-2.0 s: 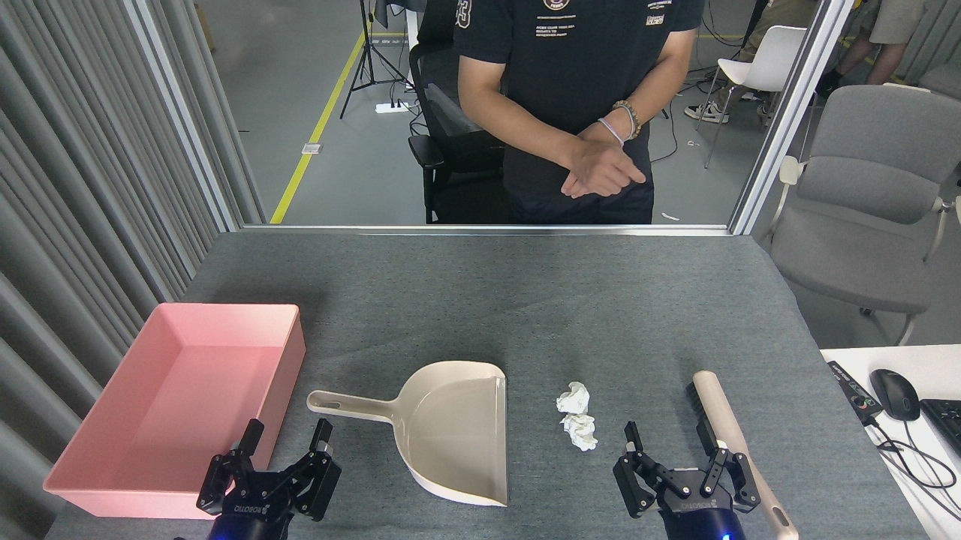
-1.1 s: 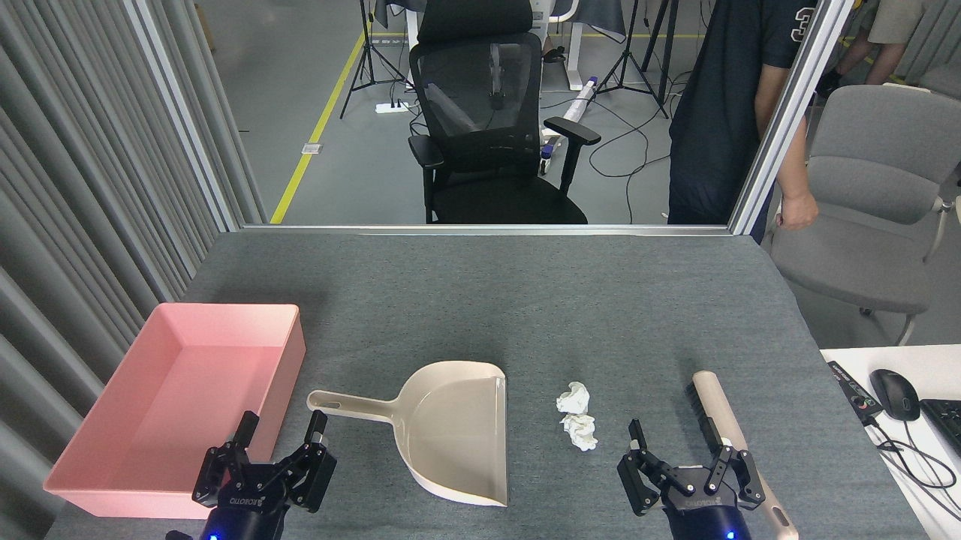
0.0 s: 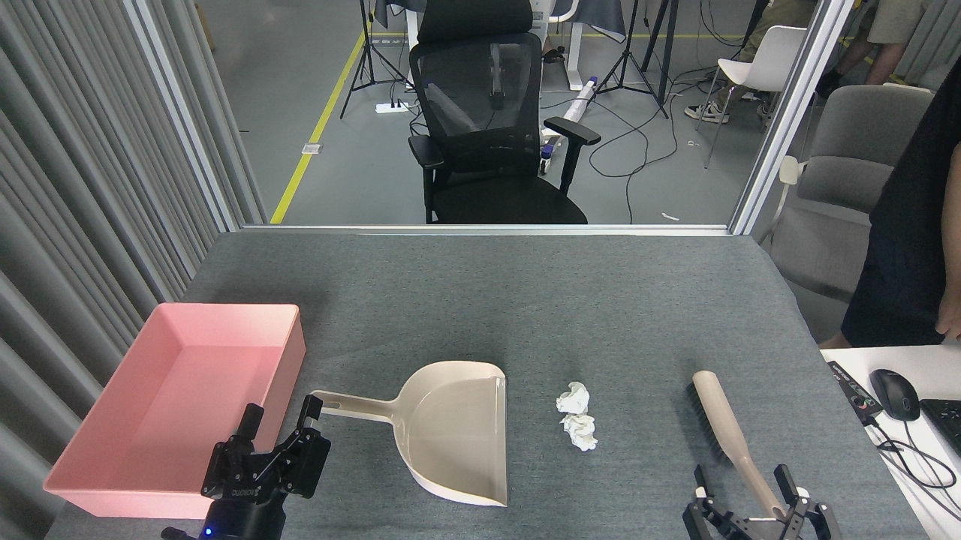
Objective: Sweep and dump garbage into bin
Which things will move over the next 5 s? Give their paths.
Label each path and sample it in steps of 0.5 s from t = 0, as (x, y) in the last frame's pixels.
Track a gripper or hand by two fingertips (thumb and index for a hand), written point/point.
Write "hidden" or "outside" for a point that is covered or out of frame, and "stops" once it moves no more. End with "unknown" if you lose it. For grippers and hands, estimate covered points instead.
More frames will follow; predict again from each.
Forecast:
human hand on the left: (951, 330)/(941, 336) (868, 343)/(856, 351) (871, 343)/(859, 351) (877, 342)/(867, 350) (924, 354)/(930, 368) (945, 357)/(954, 370) outside outside outside outside outside
robot's left gripper: (267, 407)/(318, 399) (317, 418)/(328, 393) (353, 458)/(352, 425) (364, 454)/(364, 419) (373, 447)/(374, 411) (375, 443)/(376, 407) stops
robot's right gripper: (770, 461)/(697, 463) (860, 523)/(782, 519) (843, 521)/(770, 516) (826, 509)/(755, 505) (811, 505)/(745, 502) (803, 506)/(742, 503) (800, 508)/(743, 505) (797, 502)/(749, 499) (792, 500)/(754, 498) (788, 499)/(755, 497) (779, 498)/(759, 497)

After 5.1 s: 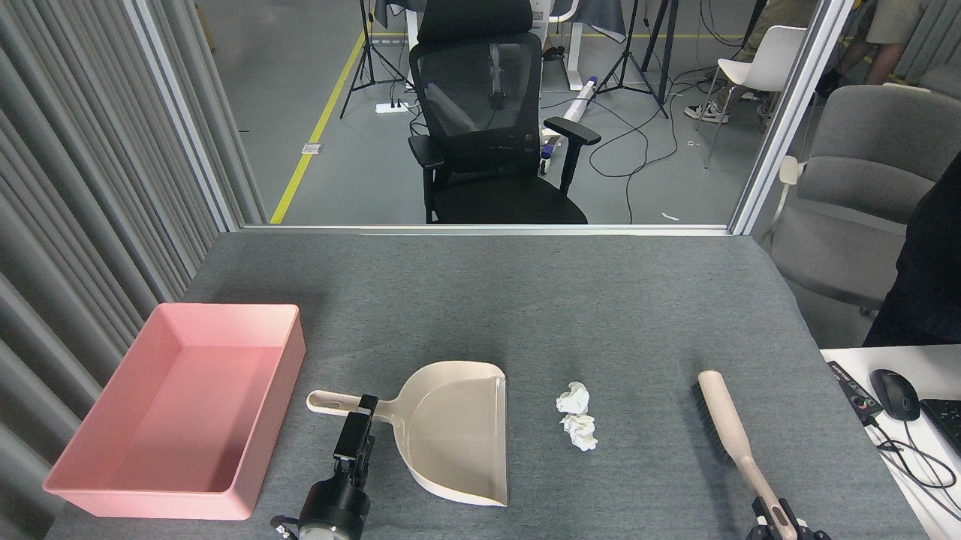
beige hand brush: (737, 445) (731, 442) (733, 426) (733, 422) (734, 418) (734, 415) (734, 414) (731, 414) (706, 417) (654, 428) (600, 441)
crumpled white paper ball: (574, 399) (574, 399) (574, 399) (574, 399) (574, 399) (574, 399) (574, 399) (574, 399) (574, 399) (573, 399) (548, 402)
crumpled white paper ball: (580, 432) (580, 432) (580, 432) (580, 432) (580, 432) (580, 432) (580, 432) (580, 432) (580, 432) (579, 432) (559, 432)
robot's left gripper: (377, 441)/(378, 404) (376, 440)/(378, 403) (367, 430)/(374, 394) (353, 420)/(364, 384) (348, 406)/(356, 378) (347, 411)/(352, 387) (354, 406)/(357, 391) (355, 404)/(356, 397) (358, 401)/(358, 395) (363, 404)/(365, 398) (365, 403)/(368, 398)
robot's right gripper: (778, 498)/(758, 497) (769, 494)/(759, 494) (769, 481)/(759, 481) (769, 477)/(758, 477) (770, 473)/(758, 473) (770, 471)/(759, 471) (771, 470)/(759, 470) (771, 469)/(758, 469) (745, 469)/(733, 470) (691, 478)/(680, 479) (641, 492)/(630, 494)

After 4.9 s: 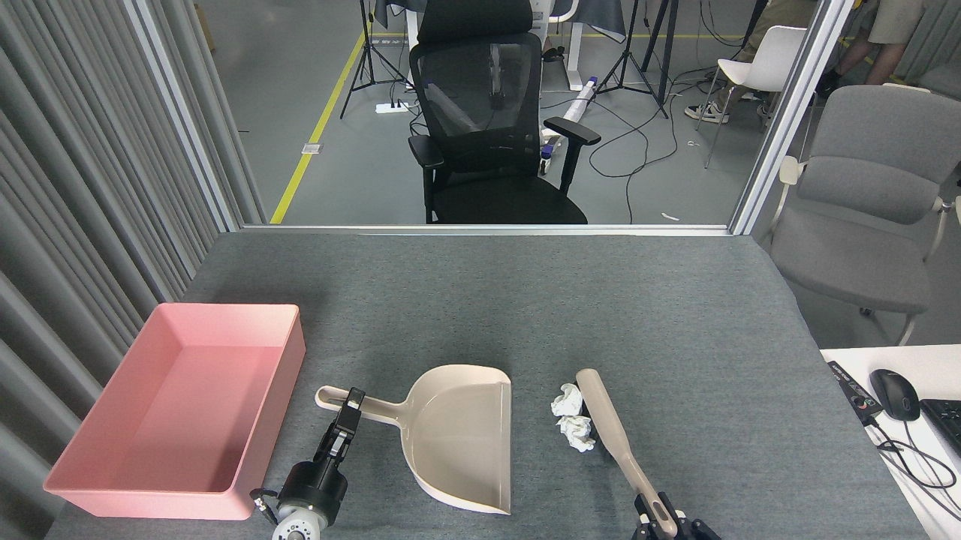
beige dustpan: (444, 434) (444, 434) (435, 423) (422, 392) (328, 342) (174, 332) (140, 350) (115, 351) (112, 330) (214, 333) (388, 374)
beige hand brush: (617, 444) (519, 426) (564, 396) (651, 418) stops
crumpled white paper ball: (568, 401) (454, 409) (432, 397) (418, 365) (324, 322) (171, 312) (147, 332) (149, 337) (211, 368) (252, 387) (252, 387)
crumpled white paper ball: (577, 432) (475, 434) (427, 443) (407, 416) (315, 369) (158, 363) (143, 386) (163, 394) (219, 415) (252, 428) (252, 428)
robot's left gripper: (365, 404)/(368, 398) (365, 402)/(368, 397) (356, 401)/(359, 395) (337, 365)/(338, 358) (240, 337)/(239, 329) (59, 327)/(57, 319) outside outside outside (112, 276)/(111, 267) (318, 345)/(319, 338)
robot's right gripper: (653, 492)/(642, 494) (553, 475)/(542, 477) (559, 439)/(546, 439) (691, 472)/(677, 472) (698, 482)/(684, 482) (694, 475)/(679, 475) (693, 477)/(677, 477) (692, 475)/(675, 476) (692, 474)/(675, 475) (695, 473)/(678, 474) (699, 472)/(682, 473)

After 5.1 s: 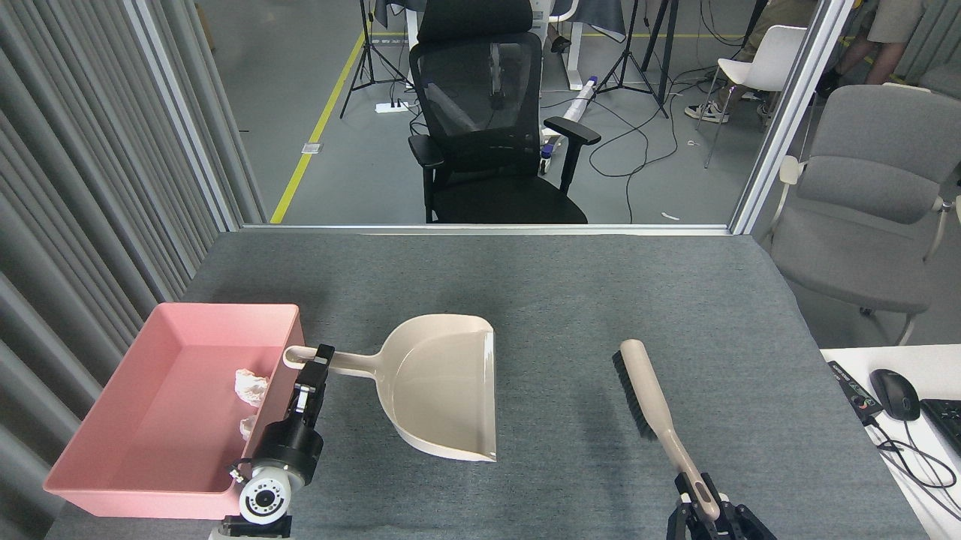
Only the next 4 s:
beige dustpan: (425, 382) (440, 405) (452, 402) (452, 414) stops
beige hand brush: (658, 418) (656, 411) (634, 420) (640, 426) (638, 430) stops
human hand on the left: outside outside outside outside outside (893, 72)/(865, 77) (925, 94)/(911, 108) (931, 97)/(920, 112) (934, 96)/(923, 111)
human hand on the right: outside outside outside (935, 84)/(918, 99) (920, 91)/(903, 111) (928, 87)/(914, 110) (945, 96)/(930, 118) stops
robot's left gripper: (336, 360)/(337, 353) (354, 387)/(355, 379) (366, 383)/(367, 374) (364, 399)/(369, 372) (362, 420)/(375, 387) (338, 440)/(352, 408) (318, 450)/(347, 430) (291, 417)/(350, 420) (255, 408)/(319, 411)
robot's right gripper: (699, 472)/(682, 472) (697, 463)/(679, 464) (674, 467)/(658, 468) (679, 475)/(660, 475) (703, 483)/(646, 486) (714, 480)/(654, 485) (720, 438)/(658, 444) (709, 406)/(642, 406) (702, 406)/(635, 405)

